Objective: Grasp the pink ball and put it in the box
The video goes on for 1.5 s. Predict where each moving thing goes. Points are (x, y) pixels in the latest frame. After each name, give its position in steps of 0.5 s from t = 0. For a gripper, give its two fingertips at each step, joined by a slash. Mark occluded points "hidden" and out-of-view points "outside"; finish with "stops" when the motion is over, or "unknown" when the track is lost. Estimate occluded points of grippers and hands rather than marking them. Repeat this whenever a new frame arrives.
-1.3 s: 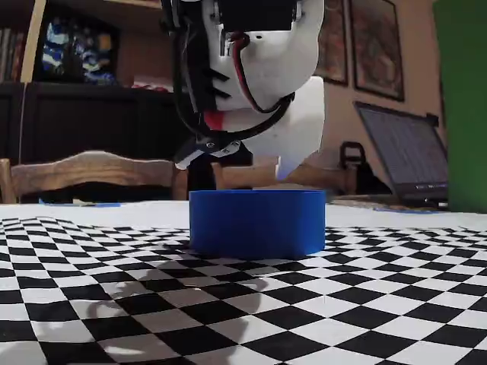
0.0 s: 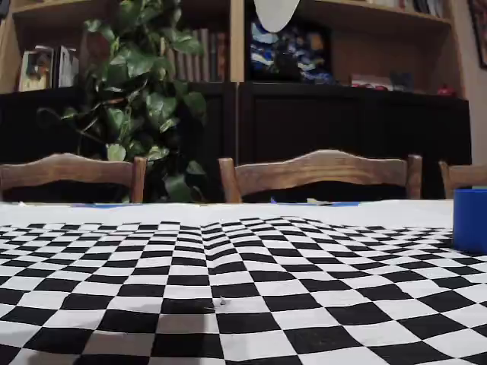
robot gripper: (272, 25)/(274, 30) (282, 148)/(285, 154) (282, 191)/(285, 199) (282, 217)/(285, 226)

